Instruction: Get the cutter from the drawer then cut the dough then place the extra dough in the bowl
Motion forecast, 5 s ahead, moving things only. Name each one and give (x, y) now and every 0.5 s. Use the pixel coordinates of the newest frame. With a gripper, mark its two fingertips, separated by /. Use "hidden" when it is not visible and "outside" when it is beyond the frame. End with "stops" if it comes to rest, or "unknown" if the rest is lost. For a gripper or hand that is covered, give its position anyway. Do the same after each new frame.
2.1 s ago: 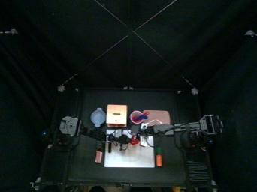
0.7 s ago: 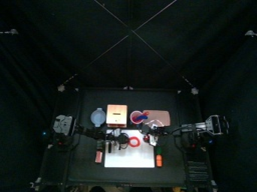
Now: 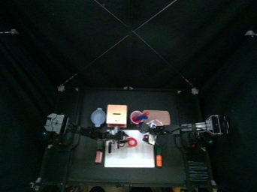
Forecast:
red dough ring: (132, 142) (131, 142) (129, 142) (127, 142) (128, 143) (124, 142) (125, 143) (127, 146) (129, 148) stops
left gripper: (128, 137)/(128, 142) (130, 136)/(128, 141) (129, 135)/(128, 141) (129, 135)/(128, 140) (130, 135)/(129, 141) (126, 135)/(126, 140) (125, 138)/(125, 143) (126, 141)/(124, 146) (126, 144)/(124, 149) stops

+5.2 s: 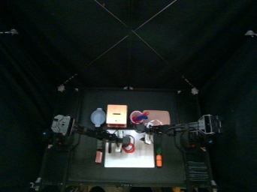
red dough ring: (129, 148) (129, 148) (128, 148) (125, 134) (116, 120) (103, 115) (100, 119) stops
left gripper: (125, 144)/(124, 148) (125, 146)/(124, 148) (124, 146)/(123, 148) (122, 132)/(122, 133) (114, 117)/(115, 118) (101, 112)/(102, 114) (99, 116)/(100, 118) (101, 117)/(102, 118) (101, 114)/(102, 117) stops
right gripper: (141, 133)/(139, 139) (141, 133)/(139, 139) (141, 132)/(139, 139) (142, 132)/(140, 139) (141, 131)/(139, 138) (136, 128)/(134, 135) (132, 125)/(130, 132) stops

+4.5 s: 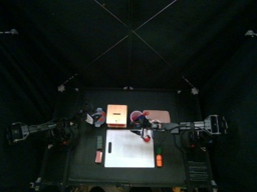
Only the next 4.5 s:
left gripper: (101, 113)/(102, 116) (101, 113)/(102, 116) (100, 113)/(101, 116) (98, 113)/(101, 117) (96, 113)/(100, 117) (97, 113)/(100, 116) (97, 113)/(99, 115) (96, 113)/(99, 116) stops

